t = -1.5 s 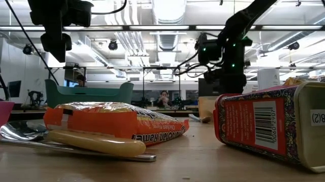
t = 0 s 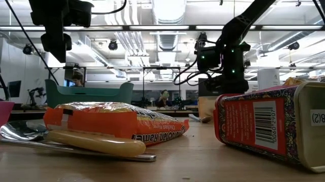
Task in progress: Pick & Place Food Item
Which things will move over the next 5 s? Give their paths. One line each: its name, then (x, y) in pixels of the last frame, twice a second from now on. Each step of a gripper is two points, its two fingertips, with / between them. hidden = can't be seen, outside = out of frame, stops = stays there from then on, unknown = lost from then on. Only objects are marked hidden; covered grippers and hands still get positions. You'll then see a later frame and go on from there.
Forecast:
robot's left gripper: (63, 63)/(60, 43) (63, 63)/(60, 43) (65, 66)/(77, 50) (72, 59)/(90, 41) (73, 58)/(89, 40) (75, 58)/(83, 39) (77, 58)/(81, 39) (76, 58)/(79, 39) (75, 59)/(77, 40) stops
robot's right gripper: (235, 120)/(235, 119) (235, 105)/(238, 104) (229, 69)/(238, 75) (238, 55)/(250, 65) (240, 38)/(256, 50) (225, 27)/(252, 41) (232, 33)/(269, 47) (234, 19)/(305, 44) (234, 89)/(305, 96) (244, 109)/(315, 110) (253, 128)/(323, 123)

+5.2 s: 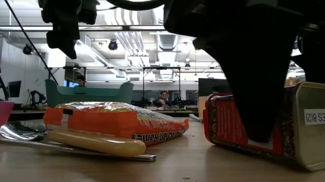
red patterned spice tin: (272, 124) (226, 70) (175, 14) (158, 7) (145, 1) (142, 1) (136, 1) (121, 4) (104, 32) (101, 53) (103, 70)
robot's left gripper: (75, 59)/(77, 40) (74, 57)/(77, 36) (85, 30)/outside (95, 5)/outside (124, 5)/outside (132, 2)/outside (129, 4)/outside (113, 4)/outside (99, 41)/(108, 29) (104, 55)/(114, 48) (102, 74)/(112, 71)
robot's right gripper: (260, 136)/(324, 131) (244, 108)/(286, 111) (163, 17)/(196, 38) outside/(161, 8) outside/(155, 5) outside/(149, 2) outside/(149, 2) outside outside outside outside

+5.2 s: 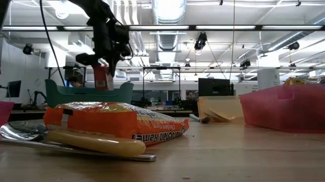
red patterned spice tin: (103, 77) (98, 87) (95, 91) (90, 100) (88, 103) stops
robot's left gripper: (100, 79)/(111, 76) (93, 88)/(103, 87) (93, 92)/(103, 91) (87, 101)/(97, 101) (84, 104)/(95, 103) (83, 103)/(100, 102) (88, 89)/(104, 86) (96, 71)/(107, 64) (82, 66)/(87, 58) (83, 72)/(98, 56) (84, 74)/(97, 57)
robot's right gripper: outside outside outside/(209, 15) (202, 1)/(209, 22) (202, 2)/(209, 23) (202, 2)/(210, 23) (203, 1)/(210, 23) (205, 5)/(212, 26) (218, 14)/(220, 38) (227, 25)/(230, 51) (204, 55)/(211, 78)

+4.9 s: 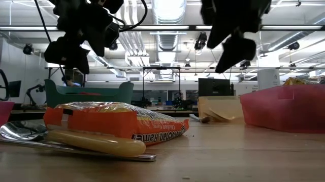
orange ramen packet: (115, 123) (115, 123) (115, 123) (116, 123) (122, 121) (127, 121) (157, 107) (194, 79) (224, 59) (253, 52) (274, 38)
spoon with tan handle: (73, 139) (73, 139) (73, 139) (73, 139) (76, 139) (78, 139) stops
robot's left gripper: (86, 73)/(99, 57) (68, 74)/(79, 56) stops
robot's right gripper: (209, 49)/(217, 72) (191, 87)/(198, 103) (172, 98)/(182, 118) (170, 119)/(180, 133) (175, 126)/(179, 133) (180, 125)/(180, 126) (189, 89)/(189, 89) (204, 44)/(204, 45) (227, 26)/(227, 26) (252, 24)/(252, 25) (279, 7)/(279, 8)

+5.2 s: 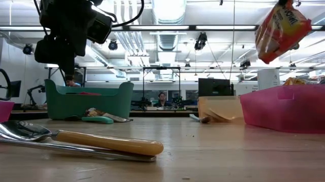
orange ramen packet: (282, 31) (312, 44) (324, 52) hidden hidden hidden hidden hidden hidden hidden hidden
robot's right gripper: (283, 5)/(283, 5) outside outside outside outside outside outside outside outside outside outside

